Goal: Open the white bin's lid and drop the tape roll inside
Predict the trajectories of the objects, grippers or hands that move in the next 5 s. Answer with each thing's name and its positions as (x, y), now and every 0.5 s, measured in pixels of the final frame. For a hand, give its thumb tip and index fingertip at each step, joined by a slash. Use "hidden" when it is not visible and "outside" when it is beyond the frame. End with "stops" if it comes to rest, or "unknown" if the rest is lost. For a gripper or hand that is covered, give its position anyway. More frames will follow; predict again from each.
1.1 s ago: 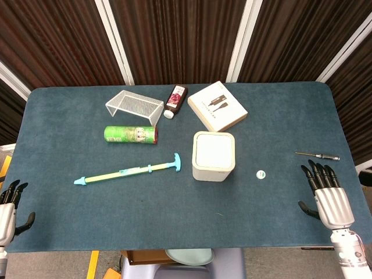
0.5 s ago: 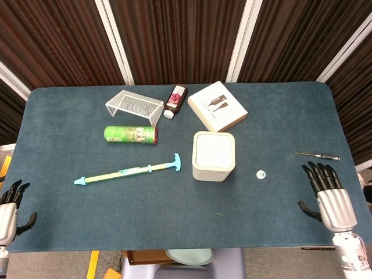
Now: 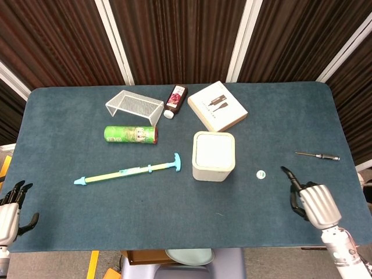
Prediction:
right robot hand: (292, 187)/(282, 167) (259, 188)/(244, 166) (241, 184)/(228, 163) (239, 184)/(226, 162) (246, 178)/(233, 157) (265, 183)/(256, 154) (282, 193)/(279, 156) (272, 190)/(267, 162) (265, 186)/(260, 164) (261, 181)/(257, 164) (260, 180)/(257, 165)

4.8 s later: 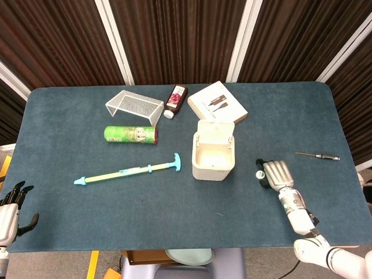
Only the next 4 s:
small white and green tape roll: (260, 174) (259, 174) (258, 174) (260, 174) (270, 171) (260, 165) (227, 160) (218, 158) hidden
right robot hand: (260, 181)/(257, 164) (259, 180)/(256, 167) (259, 180)/(256, 166) (260, 179)/(258, 167) (271, 177)/(269, 165) (261, 172)/(258, 159) (228, 166)/(225, 153) (222, 164)/(216, 135) (248, 181)/(245, 141)

